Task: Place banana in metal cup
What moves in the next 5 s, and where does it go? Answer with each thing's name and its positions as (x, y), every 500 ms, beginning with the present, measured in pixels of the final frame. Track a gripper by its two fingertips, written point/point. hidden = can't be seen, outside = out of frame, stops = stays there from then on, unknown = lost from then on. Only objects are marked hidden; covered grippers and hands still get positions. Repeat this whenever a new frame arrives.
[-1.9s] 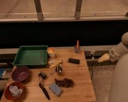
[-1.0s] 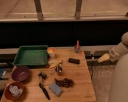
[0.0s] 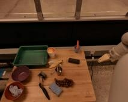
robot's right gripper: (99, 62)/(109, 60) (97, 62)/(106, 60) (91, 64)/(100, 60) (81, 64)/(92, 59) (76, 61)/(85, 57) (78, 60)/(83, 56) (73, 61)/(79, 57) (69, 61)/(75, 56) (63, 62)/(69, 56) (63, 63)/(70, 57) (62, 63)/(68, 57)

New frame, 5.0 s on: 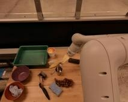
peeled yellow banana: (55, 64) (55, 64) (55, 64) (55, 64) (55, 64) (55, 64) (55, 64) (55, 64) (54, 64) (55, 61) (59, 60)
robot's right gripper: (62, 63)/(68, 57) (60, 62)/(66, 56) (58, 62)/(63, 56) (58, 62)/(63, 56) (56, 64)/(61, 58) (53, 66)/(57, 60) (52, 68)/(56, 61) (53, 66)/(55, 63) (53, 65)/(54, 64) (54, 60)/(54, 59) (59, 59)/(60, 59)

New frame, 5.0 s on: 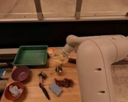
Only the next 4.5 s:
peeled yellow banana: (59, 60) (63, 62) (62, 63) (62, 65) (59, 68) (57, 69) (57, 69) (57, 68) (59, 66) (59, 66)
robot's right gripper: (59, 59)/(60, 59) (64, 61)/(64, 61) (63, 63)/(63, 63) (62, 65)/(62, 64) (59, 67)/(59, 67) (56, 70)/(58, 68) (54, 72)/(59, 66) (54, 72)/(59, 65) (54, 68)/(60, 60) (56, 61)/(64, 51)

